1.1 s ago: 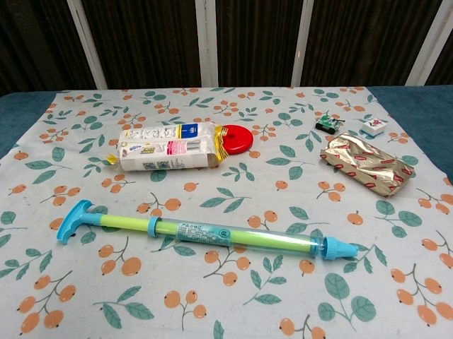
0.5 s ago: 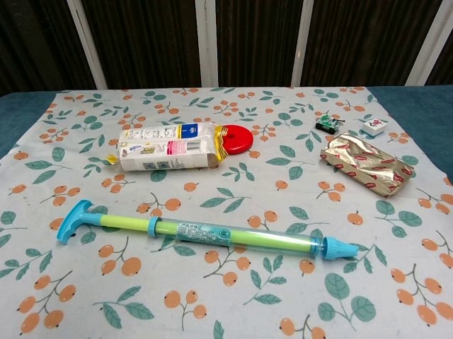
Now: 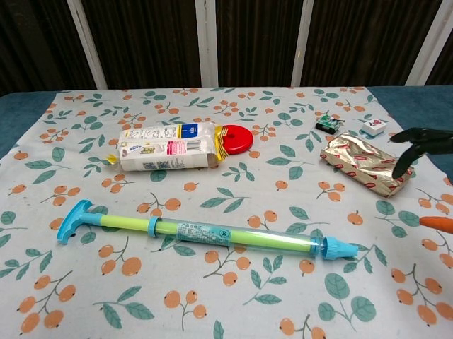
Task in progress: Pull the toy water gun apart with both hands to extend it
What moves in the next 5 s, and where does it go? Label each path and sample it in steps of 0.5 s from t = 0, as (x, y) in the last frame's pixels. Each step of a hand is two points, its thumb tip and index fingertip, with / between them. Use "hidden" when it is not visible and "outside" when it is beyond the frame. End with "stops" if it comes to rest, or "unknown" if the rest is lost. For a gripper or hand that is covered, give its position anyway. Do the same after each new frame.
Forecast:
blue and green toy water gun: (207, 234) (207, 234) (207, 234) (207, 234) (211, 231) (220, 227) (223, 227) (223, 227) (224, 227) (225, 228) (226, 224)
left robot hand: outside outside outside outside outside outside (56, 220)/(77, 187) (101, 224)/(115, 199) (109, 227)/(120, 206) (106, 229)/(112, 211) (103, 224)/(106, 210)
right robot hand: (420, 221)/(394, 177) (332, 252)/(314, 217) (321, 263)/(308, 231) (315, 262)/(309, 238) (321, 256)/(317, 234) (333, 248)/(329, 227) (337, 249)/(333, 227) (337, 248)/(333, 227) (337, 247)/(333, 226) (338, 248)/(335, 226) (343, 241)/(341, 220)

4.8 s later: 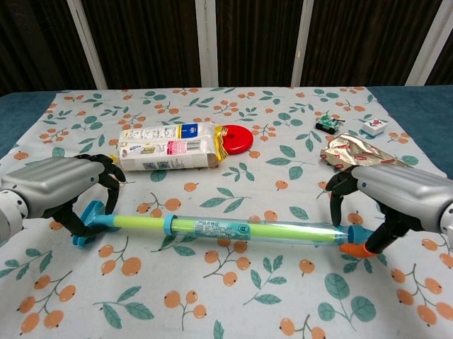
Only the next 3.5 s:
blue and green toy water gun: (225, 229) (227, 216) (233, 207) (245, 199) (253, 194) (258, 192) (267, 202) (271, 209)
left robot hand: (104, 228)/(108, 214) (102, 217)/(103, 203) (94, 208)/(95, 194) (88, 208)/(88, 193) (79, 208)/(79, 194) (69, 208)/(69, 194) (53, 220)/(75, 181) (25, 222)/(64, 153)
right robot hand: (340, 247)/(336, 226) (348, 232)/(347, 212) (368, 222)/(368, 202) (398, 209)/(397, 189) (425, 200)/(423, 180) (445, 196)/(443, 177) (452, 204)/(446, 170) outside

